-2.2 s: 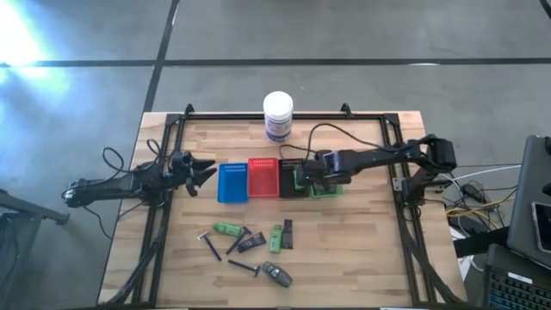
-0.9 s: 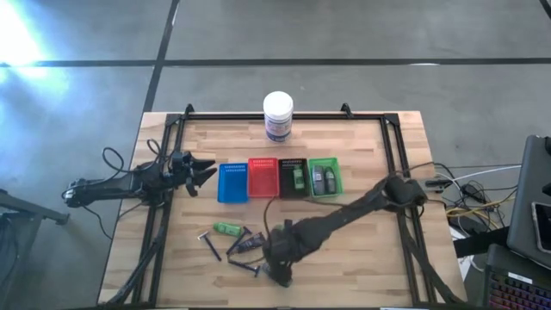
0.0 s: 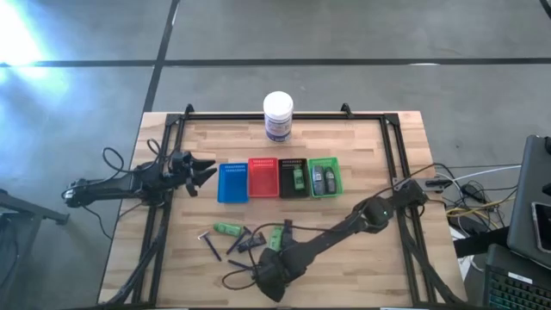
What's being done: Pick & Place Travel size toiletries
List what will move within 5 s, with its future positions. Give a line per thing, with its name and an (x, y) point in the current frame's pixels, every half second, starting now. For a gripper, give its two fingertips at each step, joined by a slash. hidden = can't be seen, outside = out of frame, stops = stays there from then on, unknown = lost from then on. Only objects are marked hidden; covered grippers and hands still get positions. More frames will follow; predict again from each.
grey roll-on deodorant: hidden hidden hidden (333, 194) (332, 190) (331, 184) (330, 179) hidden (329, 177) stops
robot's left gripper: (215, 163)/(216, 170) (215, 163)/(216, 170) (215, 163)/(216, 170) (215, 163)/(216, 170) (215, 163)/(216, 170) (215, 163)/(216, 170) (215, 163)/(216, 170) (215, 163)/(216, 170) (215, 163)/(216, 170) (215, 163)/(216, 170) (215, 163)/(212, 160)
robot's right gripper: (277, 284)/(287, 264) (284, 279)/(291, 268) (299, 261)/(310, 253) (323, 202)/(335, 203) (326, 183)/(338, 184) (322, 183)/(336, 183) (315, 188)/(333, 184) (297, 226)/(314, 222) (277, 232)/(296, 229) (292, 228)/(308, 222) (315, 213)/(329, 209)

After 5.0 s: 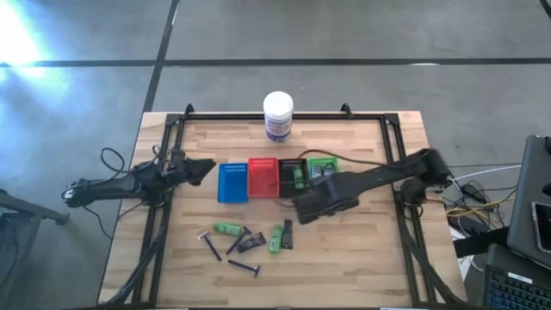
robot's left gripper: (215, 163)/(212, 160) (221, 161)/(220, 164) (228, 162)/(232, 171) (237, 177)/(239, 188) (236, 203)/(235, 215) (239, 235)/(242, 247) (247, 242)/(248, 256) (249, 242)/(249, 256) (249, 241)/(250, 255) (249, 244)/(249, 253) (255, 246)/(257, 253)
robot's right gripper: (315, 213)/(329, 209) (330, 209)/(343, 206) (327, 210)/(342, 207) (325, 207)/(342, 206) (326, 214)/(344, 208) (337, 230)/(353, 219) (342, 236)/(358, 225) (342, 233)/(358, 224) (345, 231)/(359, 224) (345, 231)/(358, 224) (351, 230)/(362, 224)

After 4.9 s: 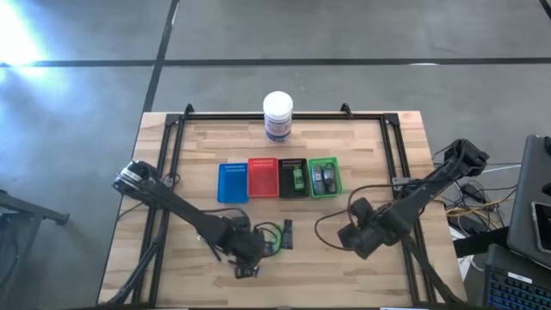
dark navy tube: (258, 247) (261, 196) (263, 171) (265, 174) (268, 177) (269, 178) (269, 178) (269, 178) hidden hidden (269, 178)
dark navy tube: (287, 234) (287, 234) (287, 234) (287, 234) (287, 234) (287, 234) (286, 234) (282, 231) (275, 210) (268, 190) (261, 175)
small green bottle: (275, 239) (275, 239) (275, 239) (275, 239) (275, 239) (275, 239) (275, 239) (270, 238) (266, 235) stops
robot's left gripper: (254, 249)/(255, 257) (259, 198)/(265, 201) (268, 173)/(273, 173) (268, 177)/(275, 177) (273, 192)/(281, 195) (286, 215)/(295, 221) (286, 221)/(299, 231) (287, 220)/(294, 227) (286, 217)/(292, 223) (270, 170)/(276, 174) (263, 161)/(269, 164)

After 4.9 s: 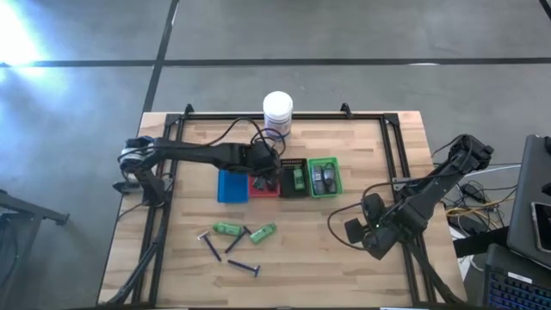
red plastic basket: (263, 177) (263, 177) (263, 178) (261, 179) (255, 182) stops
robot's left gripper: (265, 163)/(271, 166) (265, 158)/(272, 159) (260, 163)/(268, 164) (257, 167)/(264, 170) (255, 170)/(262, 173) (257, 184)/(262, 191) (258, 226)/(260, 238) (259, 227)/(262, 243) (263, 222)/(267, 238) (264, 226)/(268, 242) (269, 229)/(271, 238)

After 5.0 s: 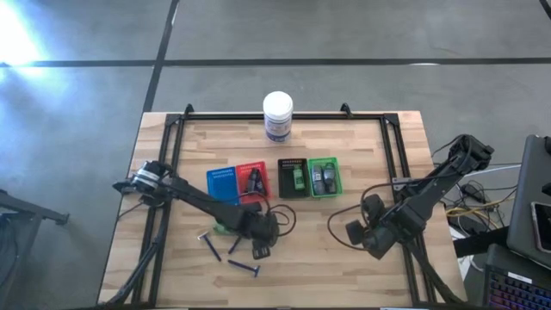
small green bottle: hidden (288, 216) (290, 210) (293, 204) (295, 199) (297, 205) (298, 206) (298, 205) (299, 202) (298, 196) (292, 185)
robot's left gripper: (269, 229)/(271, 238) (288, 216)/(292, 221) (298, 192)/(303, 194) (289, 205)/(292, 211) (294, 194)/(295, 199) (295, 199)/(295, 205) (295, 201)/(295, 207) (295, 199)/(295, 205) (286, 205)/(288, 220) (243, 206)/(249, 220) (224, 188)/(228, 200)
robot's right gripper: (353, 229)/(371, 221) (353, 224)/(371, 217) (355, 213)/(374, 209) (326, 221)/(341, 213) (302, 207)/(310, 195) (293, 207)/(299, 193) (292, 202)/(296, 193) (293, 199)/(295, 194) (294, 196)/(298, 191) (293, 190)/(299, 187) (285, 172)/(292, 170)

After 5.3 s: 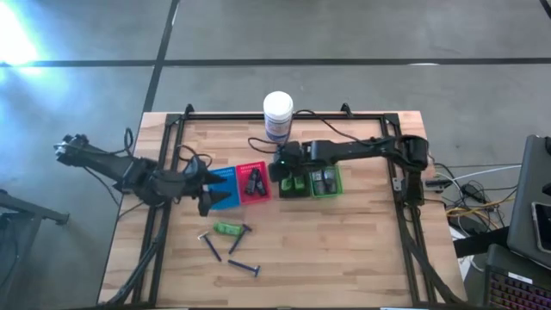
small green bottle: (228, 229) (228, 229) (228, 229) (228, 229) (230, 229) (231, 228) (235, 220) (245, 212) (259, 200) (261, 199) (263, 197)
robot's left gripper: (223, 177)/(227, 190) (223, 179)/(226, 193) (217, 192)/(221, 206) (219, 218)/(215, 236) (226, 225)/(221, 242) (228, 224)/(224, 239) (231, 226)/(230, 234) (245, 218)/(244, 227) (257, 201)/(254, 211) (259, 199)/(255, 209) (265, 200)/(261, 210)
robot's right gripper: (281, 173)/(289, 171) (285, 176)/(296, 172) (290, 189)/(302, 181) (290, 194)/(299, 186) (293, 205)/(306, 192) (297, 212)/(311, 198) (302, 220)/(313, 207) (294, 226)/(301, 213) (274, 205)/(280, 189) (267, 206)/(272, 186) (260, 206)/(265, 185)

